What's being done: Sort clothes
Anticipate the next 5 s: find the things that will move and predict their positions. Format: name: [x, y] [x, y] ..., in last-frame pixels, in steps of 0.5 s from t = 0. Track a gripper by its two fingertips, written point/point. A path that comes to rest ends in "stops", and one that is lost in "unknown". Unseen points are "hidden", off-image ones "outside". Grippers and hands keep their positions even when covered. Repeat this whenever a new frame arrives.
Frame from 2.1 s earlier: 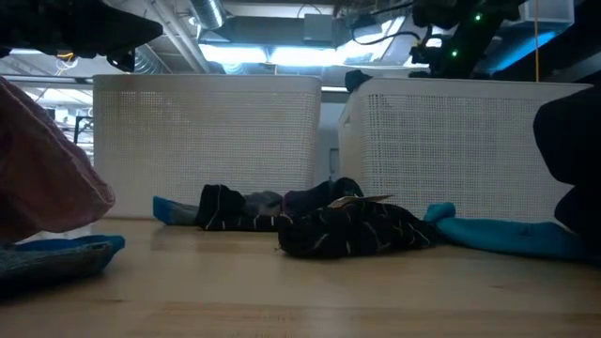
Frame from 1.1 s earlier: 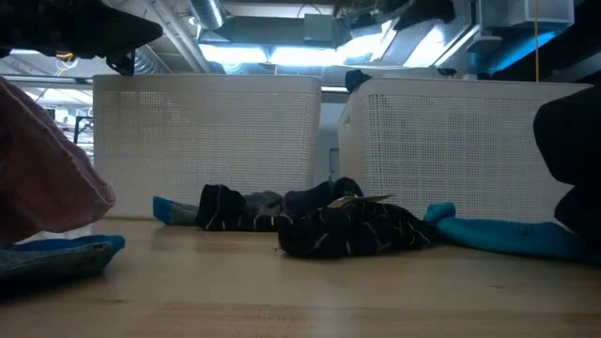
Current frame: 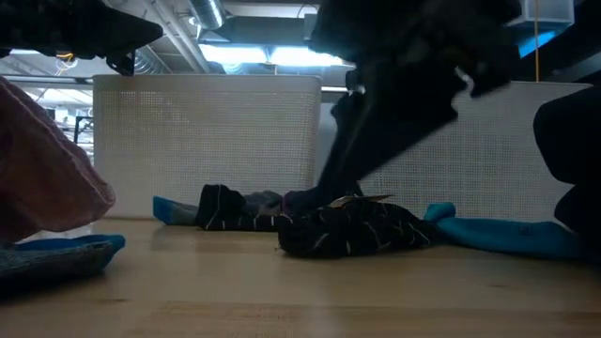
black striped sock: [357, 229] [355, 228] [352, 213] [346, 142] [341, 70] [346, 21] [375, 56] [377, 75] hidden hidden hidden
robot's right gripper: [330, 176]/[317, 176] [333, 226]/[326, 221] [305, 176]/[304, 175] [240, 19]/[241, 19] outside [325, 10]/[325, 9] [350, 43]/[351, 42] [354, 56]/[364, 53] [340, 36]/[350, 37] outside [239, 85]/[253, 89]

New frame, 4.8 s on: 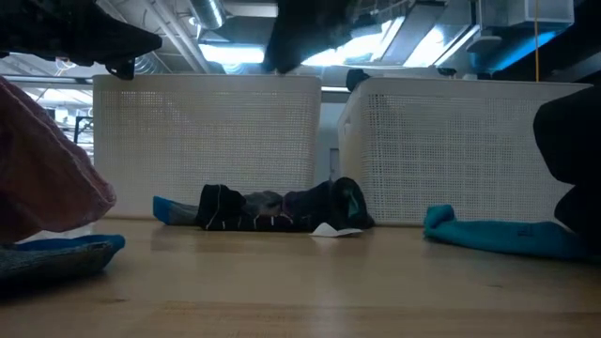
black striped sock: [252, 214] [252, 214] [252, 214] [248, 214] [252, 211] [252, 113] [314, 64] [362, 79] hidden hidden hidden
navy sock with purple toe: [326, 205] [326, 205] [326, 205] [326, 205] [329, 203] [308, 210] stops
robot's right gripper: [258, 63]/[271, 63] [239, 119]/[256, 121] [247, 179]/[265, 173] [255, 211]/[264, 206] [256, 193]/[256, 192] [249, 87]/[250, 87] [303, 31]/[304, 30] [365, 54]/[366, 53] [401, 75]/[405, 70] [388, 64]/[405, 58] [325, 22]/[341, 30]

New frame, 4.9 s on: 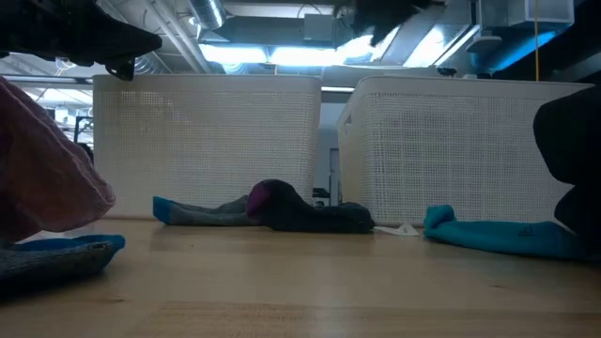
navy sock with purple toe: [308, 210] [308, 210] [308, 210] [308, 210] [307, 209] [306, 130] [333, 21] [389, 29] hidden hidden hidden
robot's right gripper: [341, 26]/[357, 31] [296, 63]/[311, 72] [289, 147]/[303, 144] [294, 198]/[309, 188] [301, 206]/[302, 205] [297, 129]/[298, 128] [318, 23]/[319, 23] [381, 5]/[383, 5] [397, 51]/[399, 51] [397, 74]/[406, 70] [354, 37]/[370, 41]

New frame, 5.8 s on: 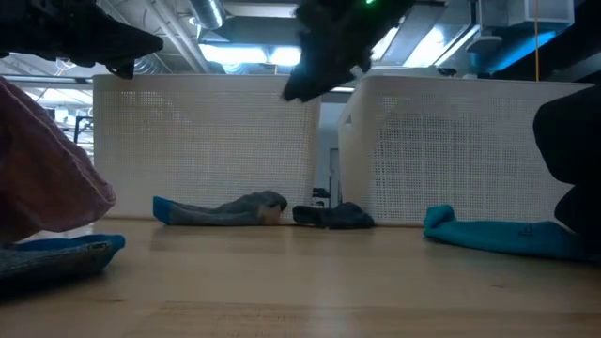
gray sock with blue cuff: [222, 210] [222, 210] [222, 210] [217, 211] [253, 167] [289, 122] [347, 38] [385, 43] hidden hidden hidden
robot's right gripper: [277, 89]/[292, 88] [254, 150]/[272, 142] [256, 186]/[275, 175] [255, 197]/[263, 193] [260, 176]/[262, 175] [294, 67]/[296, 66] outside outside [393, 58]/[400, 57] [385, 57]/[399, 57] [355, 5]/[367, 15]

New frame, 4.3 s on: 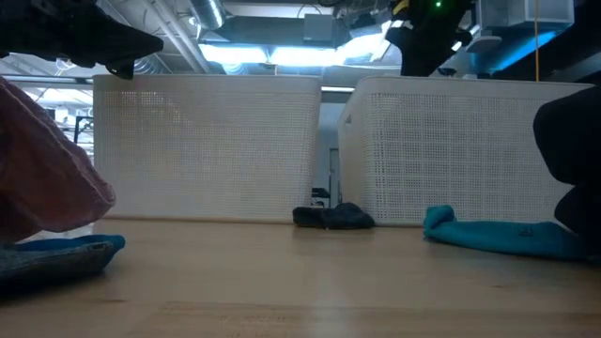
navy sock with purple toe: [333, 216] [333, 216] [333, 216] [333, 216] [333, 216] [321, 212] [305, 206] [296, 189] [315, 127] [366, 56] [383, 26]
robot's right gripper: [388, 67]/[401, 63] [366, 16]/[379, 26] [338, 28]/[351, 32] [303, 136]/[318, 128] [298, 189]/[315, 179] [314, 210]/[324, 204] [305, 202]/[306, 201] [276, 164]/[277, 164] [291, 81]/[292, 81] [348, 13]/[349, 13] outside

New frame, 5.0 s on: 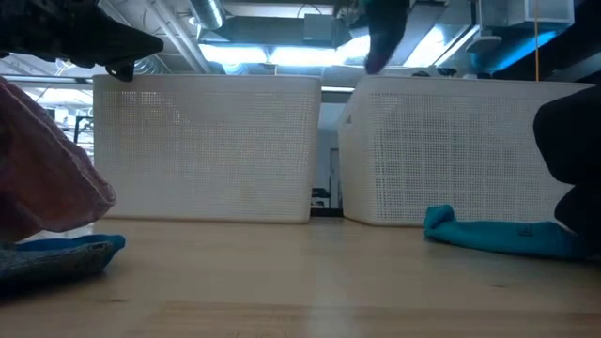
navy sock with purple toe: [383, 26] [393, 75] hidden hidden hidden hidden hidden hidden hidden hidden hidden
gray sock with blue cuff: [54, 260] [54, 260] [54, 260] [54, 260] [54, 260] [54, 260] [54, 262] [59, 256] [99, 235] [211, 194] [306, 127]
robot's right gripper: outside [379, 39]/[381, 37] [376, 55]/[390, 48] [322, 3]/[334, 9] [218, 32]/[225, 46] [119, 179]/[141, 175] [118, 246]/[142, 234] [134, 238]/[135, 237] [213, 189]/[214, 189] [286, 143]/[286, 143] [321, 57]/[321, 57]

